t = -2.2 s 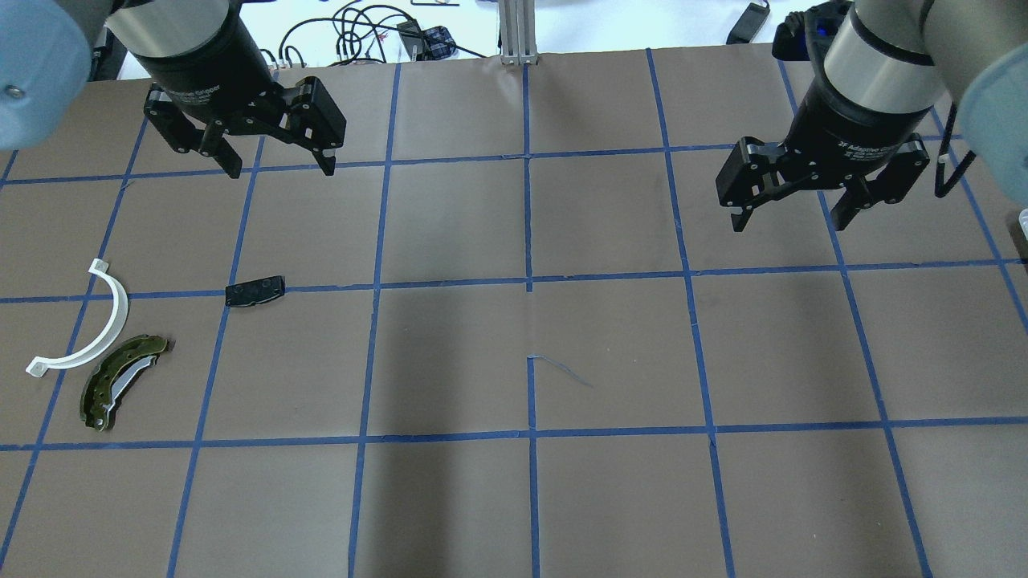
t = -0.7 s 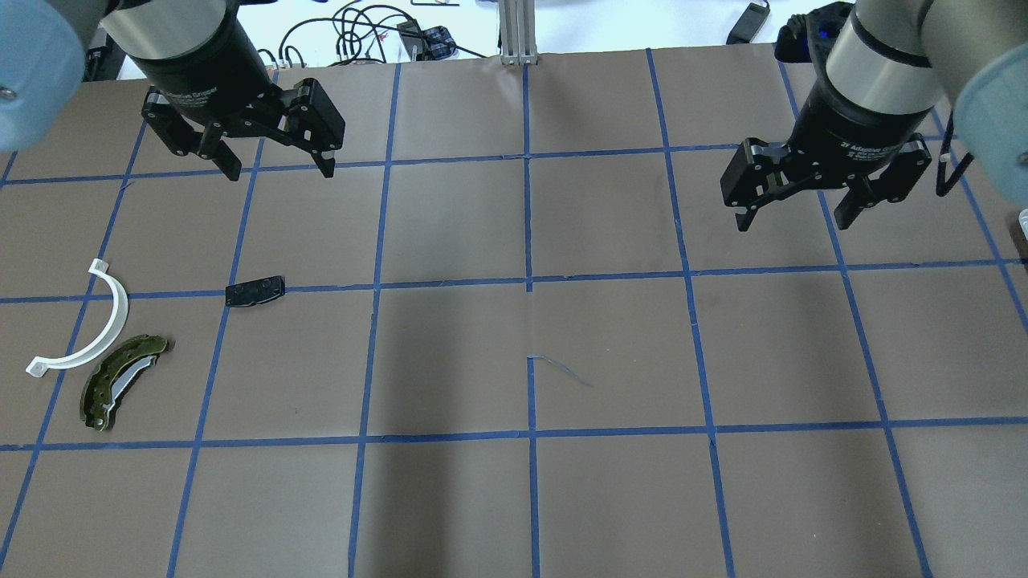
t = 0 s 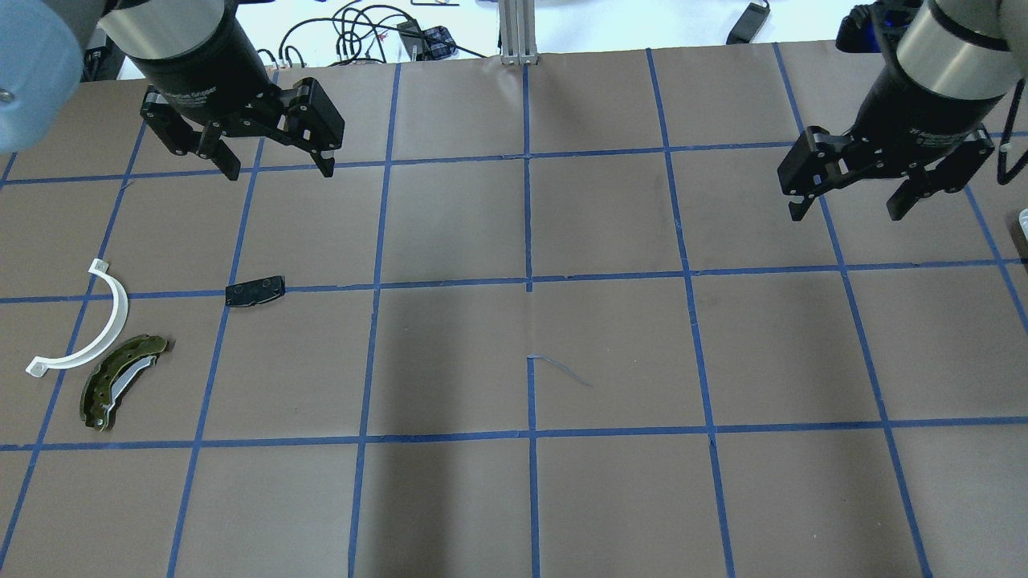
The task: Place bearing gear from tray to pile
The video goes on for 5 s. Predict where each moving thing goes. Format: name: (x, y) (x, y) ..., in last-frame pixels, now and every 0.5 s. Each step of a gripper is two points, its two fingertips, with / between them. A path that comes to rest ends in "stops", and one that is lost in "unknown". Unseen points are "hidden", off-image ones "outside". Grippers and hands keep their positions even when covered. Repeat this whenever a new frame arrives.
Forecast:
robot's right gripper: (796, 214)/(889, 214) (870, 195)/(966, 205) (987, 187)/outside outside outside outside outside outside outside outside outside

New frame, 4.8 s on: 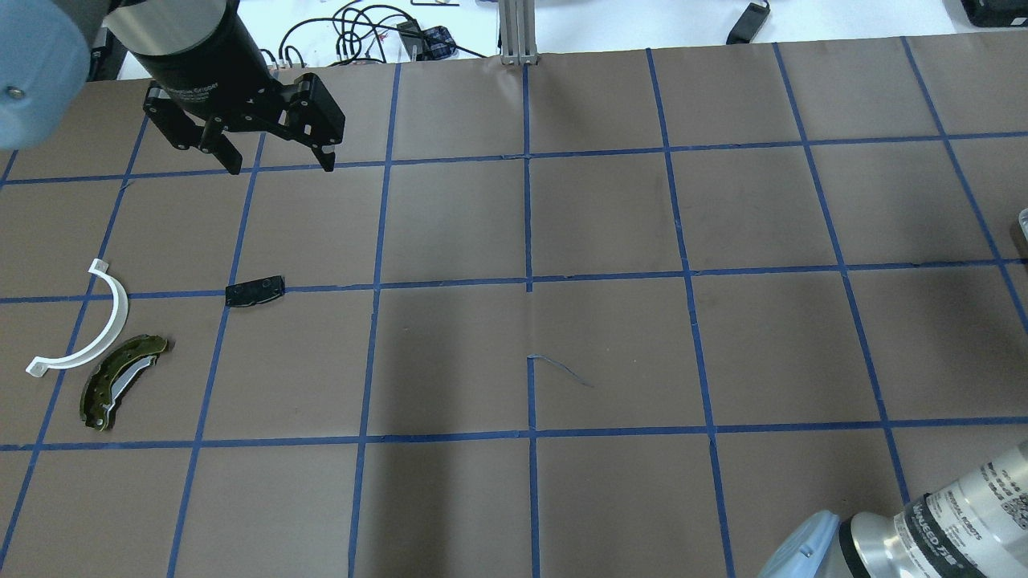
small black bearing gear: hidden hidden hidden hidden hidden hidden (890, 194) (750, 203) (603, 243) (515, 297) (484, 339)
robot's right gripper: outside outside outside outside outside outside (906, 188)/(916, 191) (728, 200)/(737, 203) (604, 237)/(613, 239) (515, 292)/(523, 294) (486, 334)/(494, 336)

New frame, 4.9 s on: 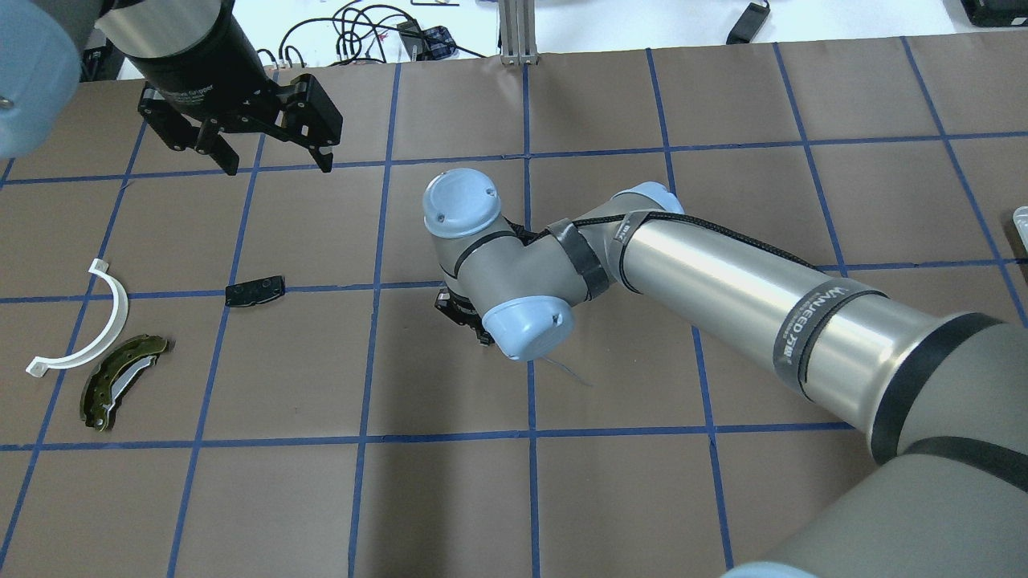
small black bearing gear: (485, 339) (479, 343) (479, 344) (479, 344) (479, 344) (479, 344) (478, 344) (472, 340) (437, 310) (357, 302) (251, 321)
robot's left gripper: (239, 167)/(325, 164) (238, 169)/(324, 166) (253, 181)/(336, 177) (353, 248)/(424, 241) (429, 321)/(490, 319) (440, 342)/(498, 341) (449, 343)/(498, 343) (468, 340)/(483, 340) (458, 306)/(467, 306) (355, 291)/(364, 290) (239, 324)/(248, 324)
robot's right gripper: (488, 331)/(496, 334) (472, 325)/(492, 330) (498, 257)/(555, 272) (653, 192)/(716, 204) (789, 188)/(856, 199) (935, 205)/(1006, 214) outside outside outside outside outside

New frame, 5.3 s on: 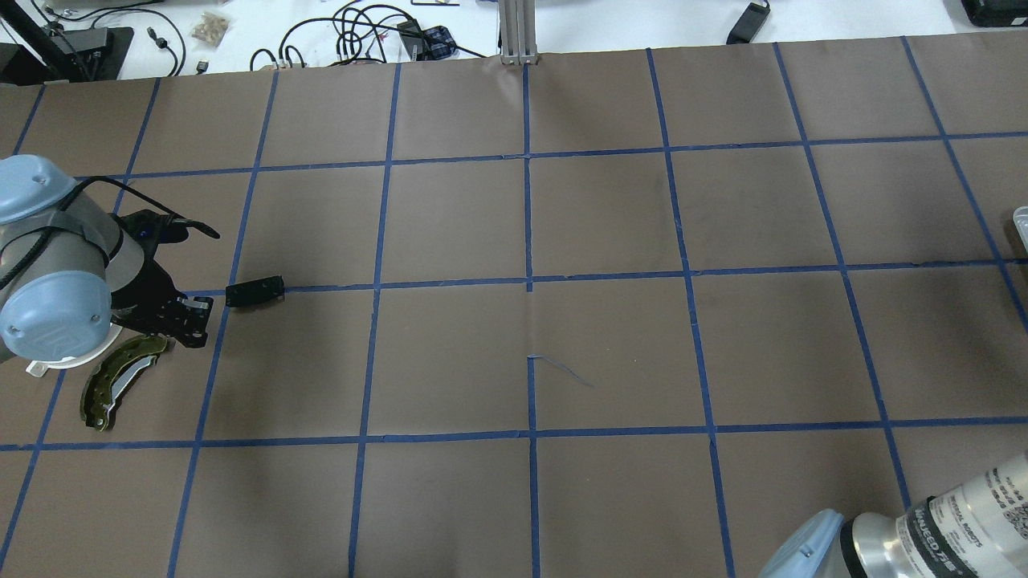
small black bearing gear: (194, 342) (196, 356) (198, 364) stops
small black bearing gear: hidden hidden hidden hidden hidden (934, 198) (784, 177) (662, 191) (561, 242) (501, 311) (496, 334)
robot's left gripper: (194, 340)/(203, 339) (191, 349)/(201, 348) (169, 350)/(223, 343) (210, 301)/(274, 291) (249, 217)/(327, 208) (246, 181)/(334, 169) (241, 187)/(327, 188) (239, 177)/(324, 177) stops
robot's right gripper: outside outside outside outside outside (945, 195)/(954, 195) (790, 175)/(799, 176) (647, 189)/(656, 190) (534, 250)/(543, 252) (498, 309)/(507, 310) (488, 334)/(497, 335)

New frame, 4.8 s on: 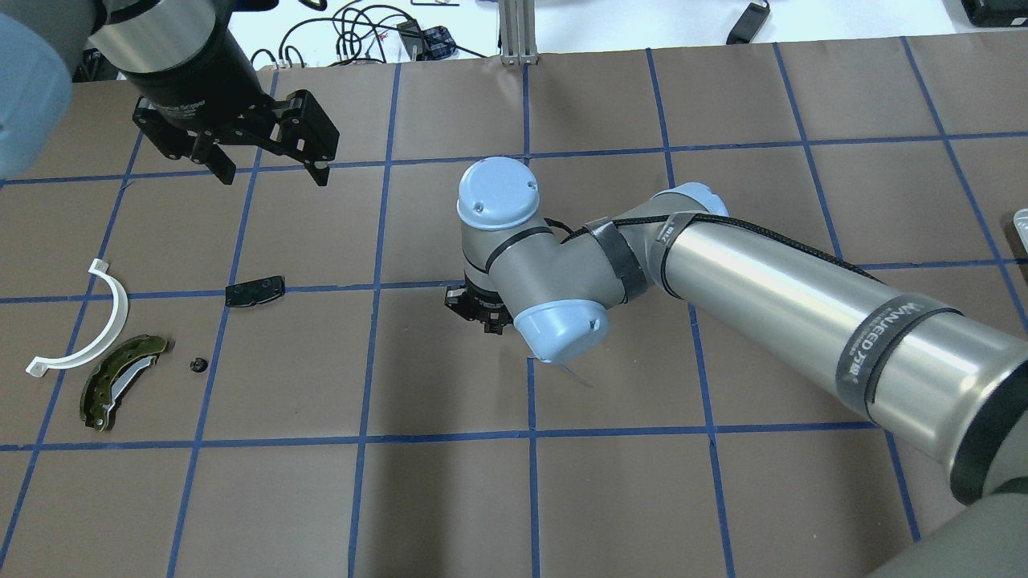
small black bearing gear: (493, 329) (499, 341) (500, 342) (500, 342) (500, 342) (500, 342) (500, 342) (497, 343) (491, 344) (485, 339) (445, 311)
robot's left gripper: (236, 177)/(322, 177) (238, 181)/(323, 181) (258, 214)/(339, 213) (332, 261)/(401, 258) (418, 315)/(480, 309) (455, 328)/(512, 323) (465, 333)/(512, 331) (471, 338)/(507, 336) (469, 346)/(504, 344) (476, 338)/(494, 337) (432, 310)/(451, 308)
robot's right gripper: (492, 325)/(501, 326) (481, 335)/(490, 336) (466, 303)/(517, 306) (544, 259)/(602, 257) (648, 224)/(712, 224) (709, 213)/(788, 217) (720, 201)/(806, 206) stops

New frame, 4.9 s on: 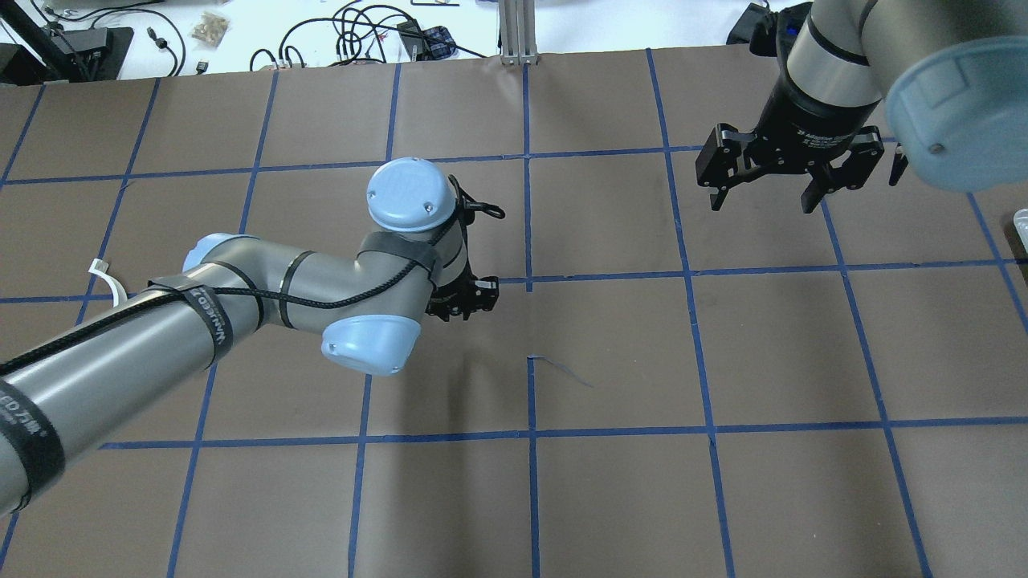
small black bearing gear: (455, 313) (394, 301) (310, 326) (224, 354) (155, 377) (169, 377) stops
robot's left gripper: (447, 314)/(466, 313) (330, 296)/(350, 296) (208, 318)/(229, 317) (134, 369)/(154, 368) (150, 378)/(169, 376) (160, 374)/(181, 372) (137, 362)/(195, 356) (159, 308)/(224, 302) (210, 205)/(291, 194) (230, 186)/(319, 178) (233, 192)/(322, 184)

